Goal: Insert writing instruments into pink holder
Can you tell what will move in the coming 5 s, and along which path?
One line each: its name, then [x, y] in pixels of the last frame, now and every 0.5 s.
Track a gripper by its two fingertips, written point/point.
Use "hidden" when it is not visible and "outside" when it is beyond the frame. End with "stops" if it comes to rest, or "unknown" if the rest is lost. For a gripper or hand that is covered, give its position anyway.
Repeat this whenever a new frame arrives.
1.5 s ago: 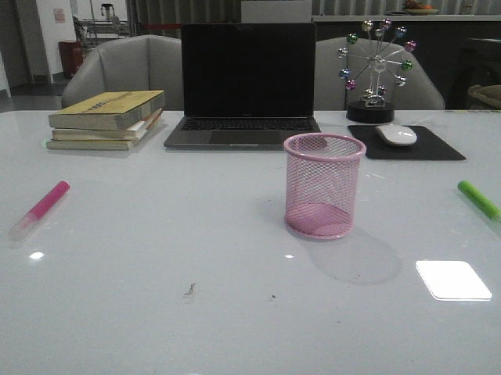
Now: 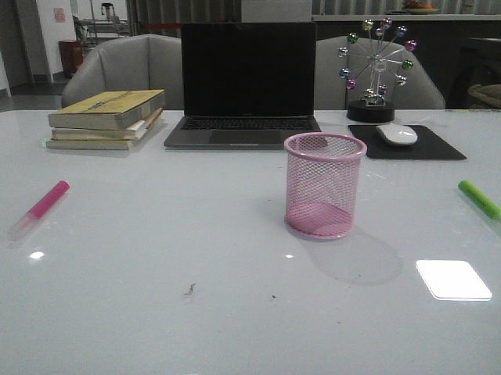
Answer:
green highlighter pen: [484, 205] [484, 205] [484, 205] [484, 205] [484, 205] [484, 205] [487, 206] [492, 196] [431, 105] [371, 104] [321, 169]
right gripper: outside outside outside outside outside [463, 184]/[499, 183] [457, 190]/[485, 189] [458, 179]/[480, 177] [408, 66]/[430, 64] [353, 60]/[371, 57] [303, 129]/[315, 125]

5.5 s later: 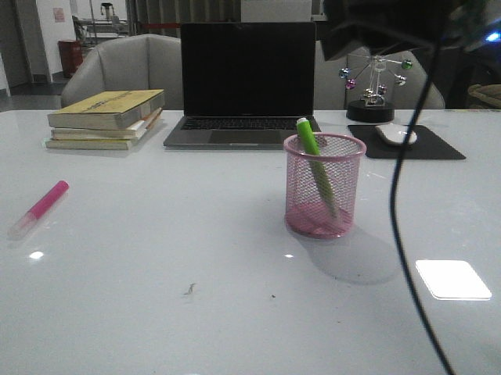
pink highlighter pen: [40, 209] [40, 209] [40, 209] [40, 209] [40, 209] [40, 209] [27, 212] [29, 159] [82, 78] [257, 39] [320, 106]
left gripper: outside outside outside outside outside [22, 192]/[78, 194] [35, 194]/[64, 195] [46, 135]/[66, 136] [59, 55]/[81, 58] outside [319, 75]/[334, 78]

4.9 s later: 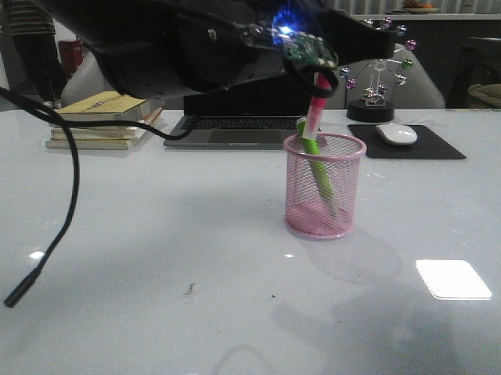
pink highlighter pen: [319, 92] [326, 158] [323, 170] [321, 174] stops
left gripper: [317, 67]/[332, 70] [326, 106]/[343, 109] outside outside outside outside outside outside outside outside outside

